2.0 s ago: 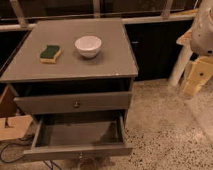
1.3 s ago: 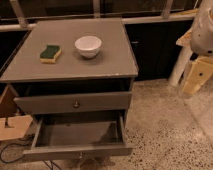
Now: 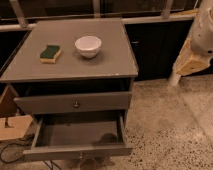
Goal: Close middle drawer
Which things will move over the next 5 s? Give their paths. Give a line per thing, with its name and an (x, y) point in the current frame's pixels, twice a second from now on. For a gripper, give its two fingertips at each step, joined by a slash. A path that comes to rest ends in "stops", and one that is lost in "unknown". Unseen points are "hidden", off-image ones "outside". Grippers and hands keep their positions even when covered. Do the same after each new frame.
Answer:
robot gripper: (175, 72)/(174, 67) (167, 88)/(166, 83) (153, 114)/(153, 108) (149, 127)/(149, 122) (145, 141)/(145, 135) (128, 160)/(129, 155) (117, 167)/(118, 163) (115, 165)/(116, 161) (108, 160)/(109, 156) (108, 163)/(109, 159) (108, 168)/(109, 164)

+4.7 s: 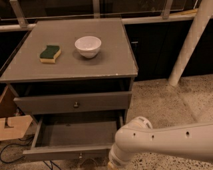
gray wooden drawer with knob: (79, 135) (79, 135) (79, 135) (79, 135) (79, 135) (79, 135) (79, 133) (80, 131) (80, 131) (80, 131) (80, 127)
robot gripper: (109, 166)/(110, 162) (107, 168)/(108, 165) (103, 166)/(105, 162) (100, 162)/(102, 159) (100, 161)/(102, 158) (100, 159)/(102, 156) (100, 154)/(102, 152) (99, 151)/(102, 149) (99, 152)/(102, 149) (96, 157)/(106, 146) (92, 162)/(112, 141)

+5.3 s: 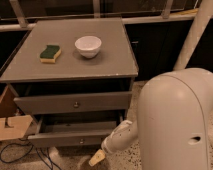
gray wooden drawer with knob: (81, 124) (81, 124) (81, 124) (81, 124) (81, 124) (81, 124) (81, 123) (81, 119) (82, 114) stops
robot gripper: (90, 164)/(114, 138) (94, 159)/(108, 143) (98, 152)/(101, 149) (97, 144)/(99, 141) (94, 136)/(96, 134) (93, 137)/(97, 134) (93, 137)/(97, 133) (87, 146)/(105, 128) (85, 148)/(108, 124) (90, 142)/(101, 130) (91, 135)/(97, 130)

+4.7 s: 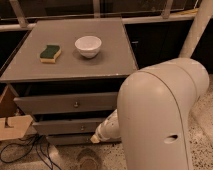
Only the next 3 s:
robot gripper: (91, 140)/(99, 132) (91, 133)/(95, 129) (92, 129)/(95, 127) (93, 127)/(96, 125) (94, 126)/(97, 125) stops

